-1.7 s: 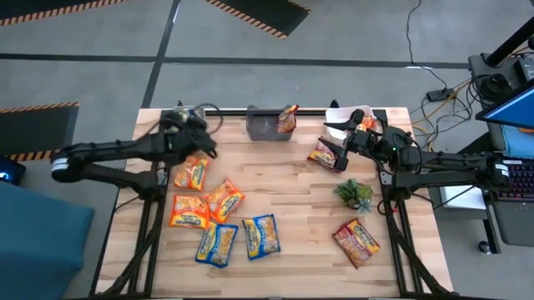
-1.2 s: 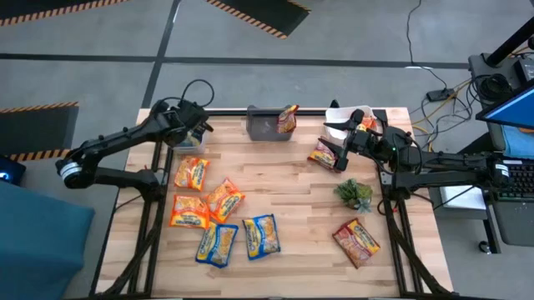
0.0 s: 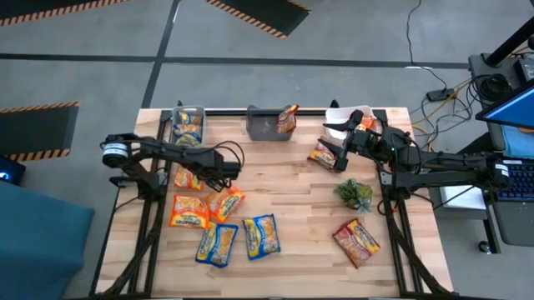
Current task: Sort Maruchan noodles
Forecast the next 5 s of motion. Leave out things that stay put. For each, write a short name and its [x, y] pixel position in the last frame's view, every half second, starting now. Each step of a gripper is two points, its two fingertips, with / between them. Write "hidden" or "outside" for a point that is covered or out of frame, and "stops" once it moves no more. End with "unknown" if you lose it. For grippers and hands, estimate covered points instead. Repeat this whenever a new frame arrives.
orange noodle packet: [191, 173] [223, 155] [254, 137] [292, 109] [322, 98] [338, 107] [349, 120] [353, 126] stops
robot's left gripper: [199, 170]/[207, 177] [200, 175]/[206, 180] [240, 159]/[240, 160] [283, 100]/[283, 100] [324, 93]/[324, 93] [336, 108]/[337, 109] [338, 107]/[340, 112] [328, 91]/[321, 98] [293, 91]/[288, 93] [305, 119]/[305, 119] [323, 138]/[323, 138]
robot's right gripper: [320, 137]/[324, 124] [320, 137]/[324, 124] [321, 138]/[325, 125] [330, 147]/[332, 133] [347, 165]/[345, 150] [348, 165]/[346, 150] [348, 165]/[346, 150] [345, 158]/[345, 144] [342, 157]/[342, 143] stops

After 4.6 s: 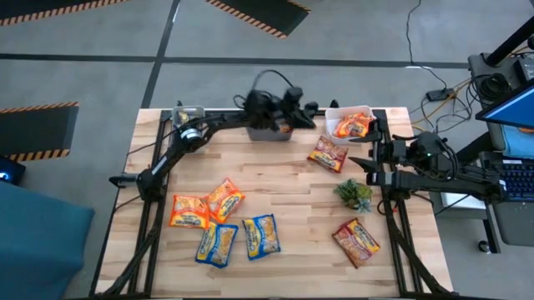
dark red noodle packet: [328, 154] [328, 154] [328, 154] [328, 154] [328, 154] [321, 158] [303, 166] [296, 169] [291, 168] [281, 156] [263, 108]
robot's left gripper: [313, 127]/[313, 127] [310, 134]/[310, 134] [225, 124]/[225, 124] [197, 136]/[197, 136] [187, 135]/[187, 135] stops
robot's right gripper: [340, 157]/[340, 142] [340, 157]/[340, 143] [337, 136]/[341, 124] [320, 150]/[324, 147] [327, 157]/[327, 157] [317, 158]/[317, 158] [290, 165]/[290, 165] [292, 180]/[294, 167] [287, 180]/[288, 171] [271, 163]/[271, 162] [262, 110]/[262, 110]

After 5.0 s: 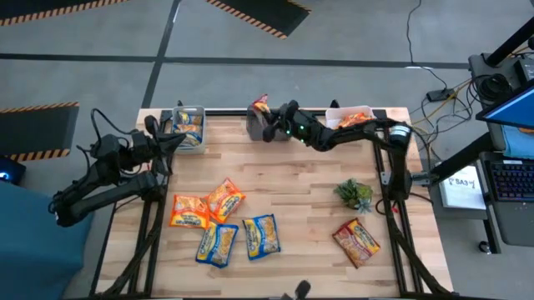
orange noodle packet: [224, 200] [224, 200] [224, 200] [224, 200] [224, 200] [226, 199] [238, 188] [250, 176] [257, 168] [288, 147] [337, 119]
robot's left gripper: [187, 134]/[187, 134] [189, 137]/[189, 137] [203, 147]/[203, 147] [222, 175]/[222, 175] [221, 185]/[222, 190] [224, 184]/[227, 195] [240, 182]/[240, 182] [256, 171]/[256, 171] [258, 169]/[258, 169] [251, 151]/[251, 158] [243, 155]/[243, 165]
robot's right gripper: [262, 110]/[262, 110] [257, 110]/[263, 104] [275, 138]/[278, 128] [282, 148]/[284, 138] [281, 146]/[284, 135] [281, 150]/[283, 139] [279, 160]/[282, 153] [260, 178]/[263, 168] [255, 171]/[257, 164] [276, 149]/[276, 149] [338, 123]/[338, 122]

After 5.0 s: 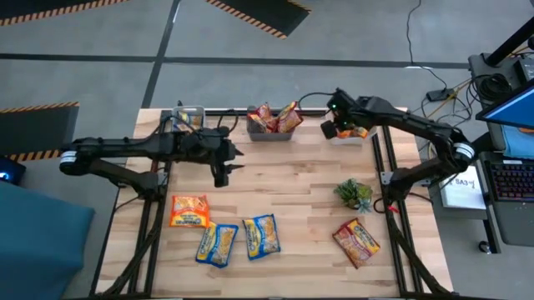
blue noodle packet: [261, 236] [261, 236] [261, 236] [262, 237] [262, 238] [263, 238] [249, 203] [217, 133] [196, 124] stops
robot's left gripper: [243, 155]/[243, 165] [244, 165]/[245, 174] [259, 207]/[256, 216] [265, 212]/[262, 224] [261, 219]/[258, 230] [262, 226]/[261, 230] [258, 202]/[258, 202] [220, 130]/[220, 130] [186, 105]/[186, 105] [190, 116]/[191, 117] [187, 111]/[193, 117]
robot's right gripper: [338, 123]/[338, 122] [335, 120]/[344, 116] [316, 132]/[325, 126] [308, 146]/[315, 139] [306, 151]/[313, 144] [306, 154]/[312, 146] [298, 151]/[305, 143] [293, 133]/[299, 124] [297, 124]/[304, 116] [301, 118]/[309, 111] [298, 123]/[306, 116]

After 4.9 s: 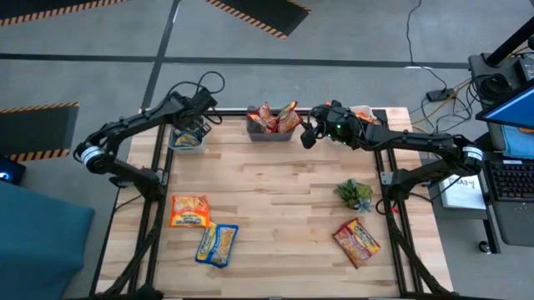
dark red noodle packet: [355, 242] [355, 242] [355, 242] [355, 242] [330, 232] [313, 221] [302, 215] [302, 214] [297, 208] [279, 187] [279, 187]
robot's left gripper: [187, 112]/[192, 117] [210, 122]/[216, 129] [241, 166]/[244, 177] [246, 178]/[249, 190] [248, 179]/[250, 190] [249, 181]/[252, 192] [276, 203]/[276, 212] [294, 206]/[294, 210] [293, 199]/[293, 201] [264, 182]/[264, 184] [264, 185]/[264, 187]
robot's right gripper: [300, 120]/[307, 113] [289, 166]/[289, 159] [329, 230]/[333, 221] [370, 259]/[370, 258] [334, 236]/[334, 236] [292, 200]/[292, 200] [302, 213]/[302, 213] [304, 201]/[304, 201] [299, 200]/[299, 200] [299, 180]/[299, 178] [290, 171]/[297, 166]

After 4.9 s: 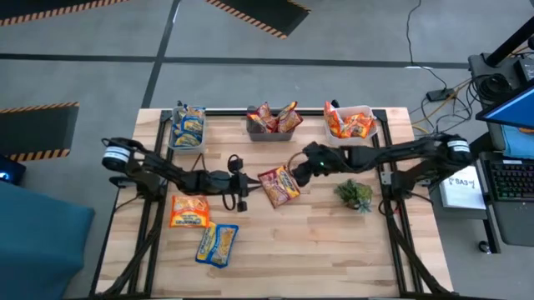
dark red noodle packet: [279, 187] [279, 187] [276, 186] [273, 186] [266, 158] [263, 129] [268, 113] [267, 114] [265, 116] [271, 116] [273, 117]
robot's left gripper: [262, 184]/[262, 186] [267, 188]/[268, 190] [266, 187]/[266, 189] [265, 187]/[266, 189] [253, 176]/[253, 178] [237, 159]/[238, 162] [235, 156]/[236, 158] [236, 156]/[237, 158] [236, 156]/[237, 158] [239, 159]/[240, 161] [229, 199]/[229, 202]
robot's right gripper: [291, 171]/[297, 166] [282, 178]/[291, 171] [269, 186]/[276, 178] [265, 183]/[267, 181] [264, 172]/[264, 172] [272, 112]/[272, 112] [275, 111]/[276, 110] [270, 105]/[277, 101] [273, 113]/[273, 113] [277, 110]/[283, 106] [282, 145]/[288, 137]

